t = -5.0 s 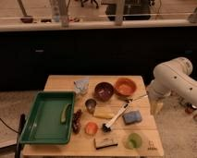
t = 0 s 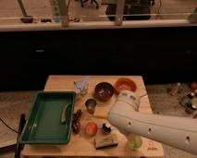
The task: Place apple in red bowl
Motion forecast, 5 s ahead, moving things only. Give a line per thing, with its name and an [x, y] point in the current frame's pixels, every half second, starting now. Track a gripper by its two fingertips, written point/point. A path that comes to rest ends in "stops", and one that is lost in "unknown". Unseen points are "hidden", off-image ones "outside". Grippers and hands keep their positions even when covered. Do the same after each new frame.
robot's right gripper: [133, 143]/[116, 120] [126, 143]/[110, 121] [123, 144]/[107, 122] [118, 144]/[102, 122] [110, 143]/[96, 122] [106, 143]/[92, 121] [102, 142]/[88, 122] [98, 142]/[84, 122] [97, 141]/[83, 121] [97, 138]/[80, 122] [99, 134]/[81, 119]

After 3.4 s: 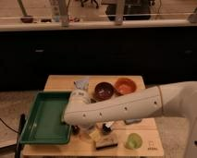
robot's right gripper: [97, 142]/[84, 122] [97, 141]/[83, 121] [97, 139]/[80, 122] [98, 134]/[80, 120] [99, 132]/[81, 118] [98, 132]/[81, 118] [99, 133]/[83, 119] [97, 133]/[86, 122] [92, 130]/[90, 128] [92, 129]/[91, 128] [91, 128]/[90, 127]

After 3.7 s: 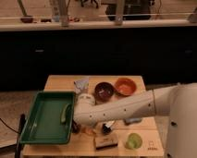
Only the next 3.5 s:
red apple: [90, 129] [89, 129] [89, 129] [88, 128] [88, 127] [96, 123] [107, 119] [117, 112]
robot's right gripper: [95, 132]/[88, 125] [92, 129]/[91, 129] [91, 129]/[90, 128] [92, 128]/[91, 127] [92, 127]/[91, 126] [97, 123]/[95, 122] [108, 118]/[107, 117] [118, 112]/[117, 111]

